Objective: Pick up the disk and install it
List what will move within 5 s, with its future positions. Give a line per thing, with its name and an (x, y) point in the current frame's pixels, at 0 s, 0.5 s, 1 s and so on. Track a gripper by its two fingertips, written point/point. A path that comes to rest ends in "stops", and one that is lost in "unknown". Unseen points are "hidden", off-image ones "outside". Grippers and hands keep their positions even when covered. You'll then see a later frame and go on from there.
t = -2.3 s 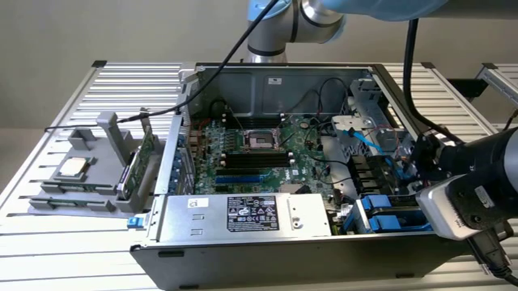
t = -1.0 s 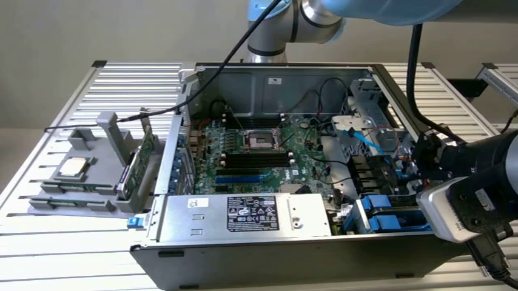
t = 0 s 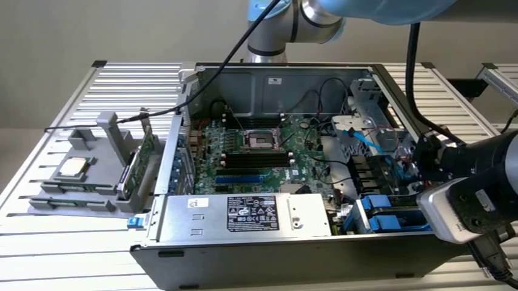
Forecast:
gripper: (414, 180)/(425, 198) (415, 182)/(426, 200) (415, 184)/(426, 201) (419, 190)/(422, 195) (419, 191)/(422, 195) (416, 191)/(419, 195) (414, 189)/(416, 193) stops

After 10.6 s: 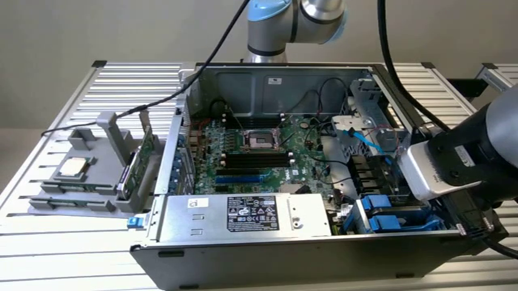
gripper: (412, 191)/(414, 196) (414, 192)/(416, 196) (414, 193)/(417, 198) (414, 195)/(416, 200) (414, 196)/(416, 201) (413, 198)/(416, 202) (414, 199)/(416, 204) (415, 204)/(417, 208) (420, 215)/(422, 220) (423, 224)/(426, 229) (423, 223)/(426, 228)

